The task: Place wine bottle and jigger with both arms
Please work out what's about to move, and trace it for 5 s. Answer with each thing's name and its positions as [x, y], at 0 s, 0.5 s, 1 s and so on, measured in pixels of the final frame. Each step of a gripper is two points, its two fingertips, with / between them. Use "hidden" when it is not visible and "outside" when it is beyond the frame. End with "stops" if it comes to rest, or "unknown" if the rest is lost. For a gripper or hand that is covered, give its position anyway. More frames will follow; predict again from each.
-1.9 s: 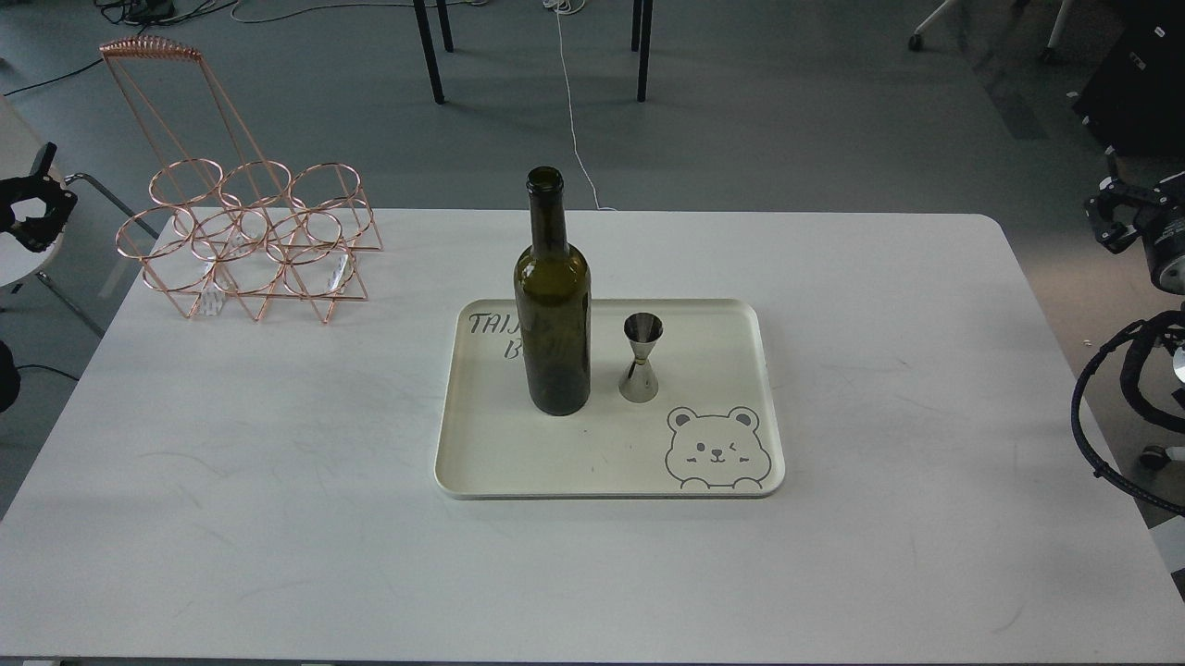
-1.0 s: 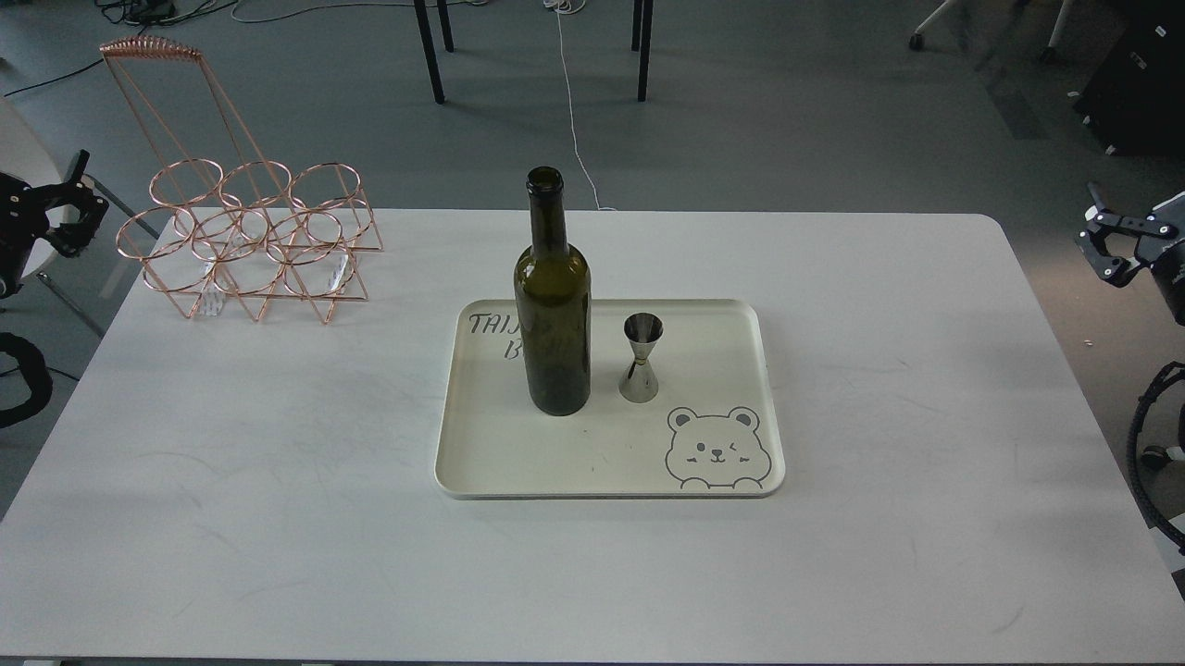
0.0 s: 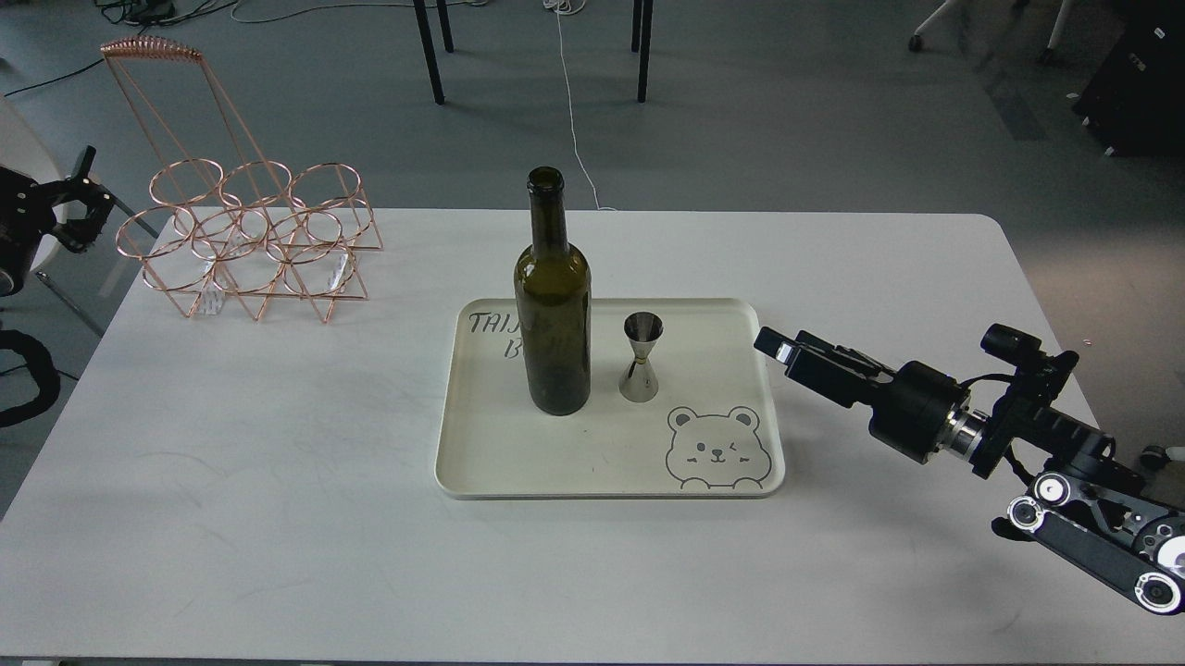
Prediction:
steel jigger: [641, 357] [641, 357] [641, 357] [641, 357] [641, 357] [642, 348] [763, 304] [882, 313] [919, 337] [922, 347] [922, 348]
robot's left gripper: outside/[82, 149] outside/[80, 145] outside/[70, 144] outside/[66, 145] outside/[52, 142] outside/[46, 138] outside/[31, 121] outside/[31, 111] outside/[35, 108] outside/[34, 105] outside/[4, 96]
robot's right gripper: [772, 329]/[803, 339] [675, 374]/[715, 346] [636, 363]/[668, 333] [617, 362]/[642, 338] [624, 358]/[632, 350] [625, 349]/[630, 344] [734, 299]/[740, 295] [876, 293]/[883, 291] [906, 325]/[917, 323] [896, 343]/[934, 335] [949, 363]/[1010, 350]

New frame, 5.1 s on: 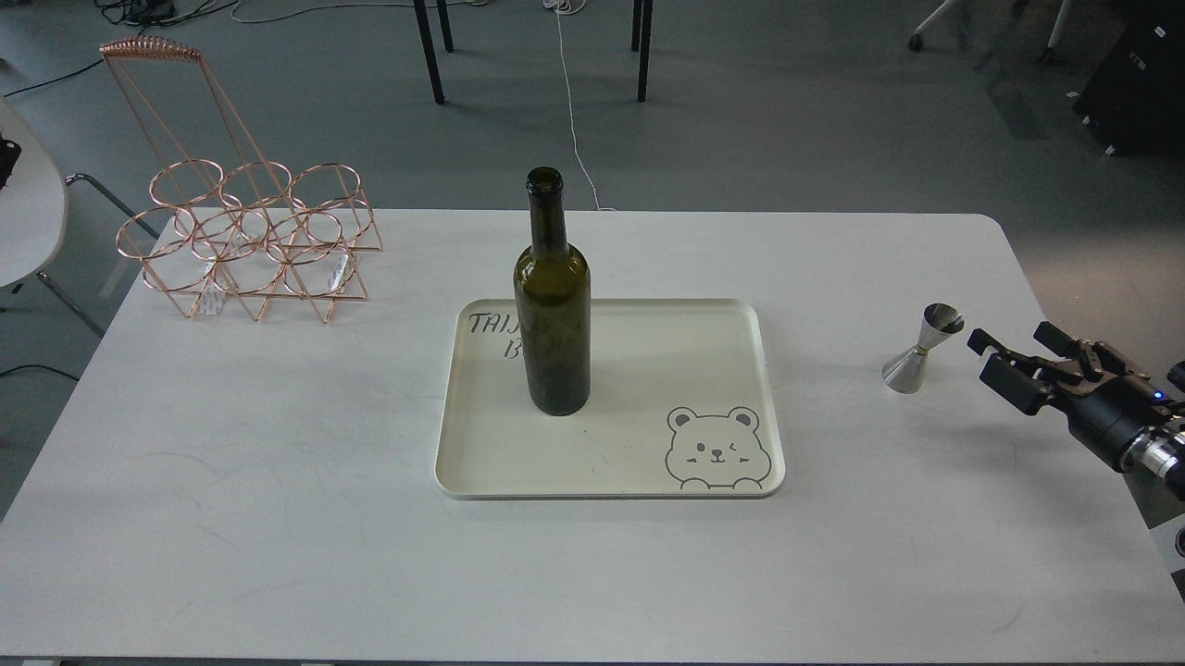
dark green wine bottle: [554, 307] [554, 307] [554, 307] [554, 307] [554, 307] [554, 307] [554, 307] [557, 305] [465, 231] [344, 173] [229, 119]
robot's left gripper: outside outside/[48, 65] [290, 70]/[275, 128] [488, 228]/[434, 189] [571, 238]/[513, 193] [586, 224]/[549, 198] [587, 215]/[550, 188] [574, 189]/[560, 179] [429, 42]/[419, 37] outside outside
robot's right gripper: [973, 337]/[1034, 331] [1074, 88]/[1120, 115] outside/[1095, 70] outside/[1115, 48] outside/[1123, 45] stops

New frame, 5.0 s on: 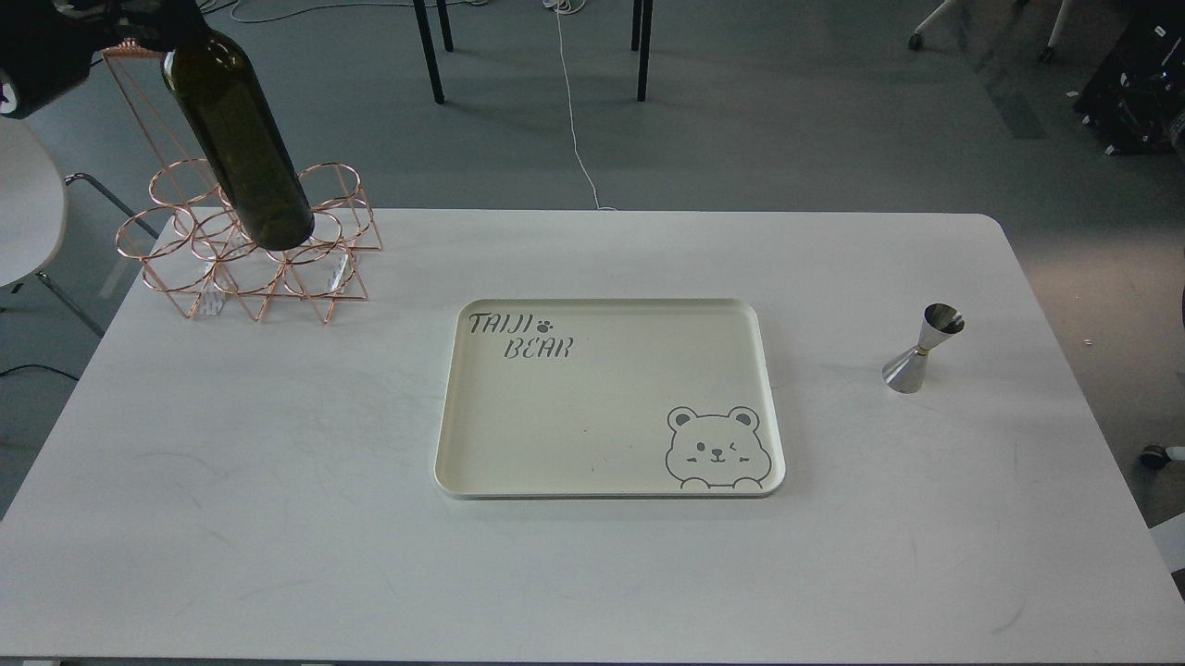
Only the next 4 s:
dark green wine bottle: [230, 118] [240, 129] [257, 141] [274, 168] [283, 188] [291, 205] stops
robot's left gripper: outside outside outside [243, 24]/[227, 20] [272, 63]/[233, 52] [283, 58]/[205, 40] outside outside/[68, 64] outside/[98, 136]
robot's right gripper: outside/[1125, 40] outside/[1124, 42] outside/[1123, 42] outside/[1123, 41] outside/[1123, 43] outside/[1124, 42] outside/[1143, 47] outside outside/[1139, 155]

